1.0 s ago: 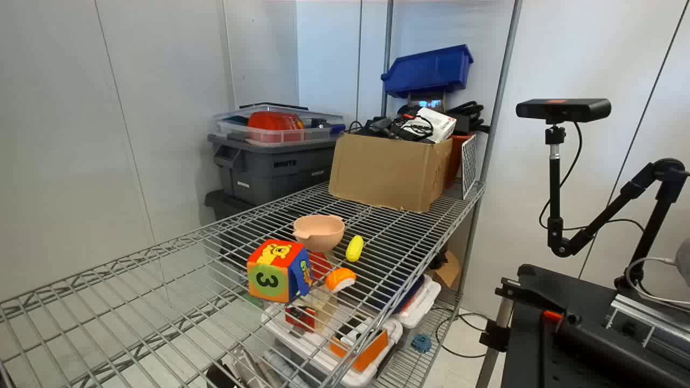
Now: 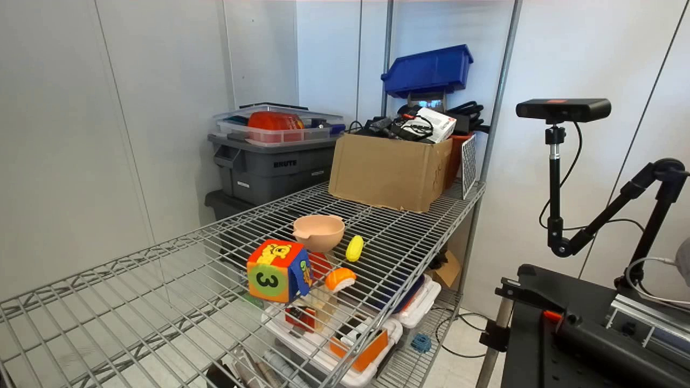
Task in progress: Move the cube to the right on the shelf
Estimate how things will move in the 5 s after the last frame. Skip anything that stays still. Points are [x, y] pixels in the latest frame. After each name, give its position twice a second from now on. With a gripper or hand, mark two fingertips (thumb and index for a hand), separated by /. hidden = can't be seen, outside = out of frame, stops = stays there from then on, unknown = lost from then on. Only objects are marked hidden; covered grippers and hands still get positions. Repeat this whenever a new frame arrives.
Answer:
gripper: outside outside [415, 69]/[348, 44] [311, 106]/[242, 82] [253, 183]/[192, 166] [281, 219]/[239, 208] [297, 256]/[253, 257] [302, 262]/[260, 267] [315, 237]/[279, 241] [312, 247]/[276, 251] [308, 251]/[285, 253]

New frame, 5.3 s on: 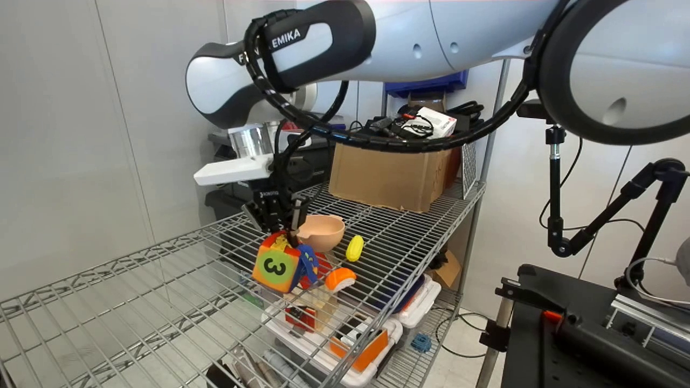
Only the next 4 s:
colorful soft cube: [285, 263] [256, 192] [277, 157] [318, 163] [362, 182] [371, 199] [378, 213] stops
human hand: outside [663, 277]/[659, 285] [658, 276]/[649, 275] [654, 281]/[642, 275] [652, 292]/[640, 285] [652, 293]/[640, 285] [653, 292]/[640, 285] [654, 283]/[645, 272] outside
gripper: [295, 246]/[282, 247] [260, 173]/[253, 172] [289, 146]/[284, 144] [330, 144]/[326, 141] [369, 173]/[366, 171] [386, 200]/[383, 199] [389, 205]/[378, 201] [382, 201]/[364, 194] [359, 177]/[339, 167]

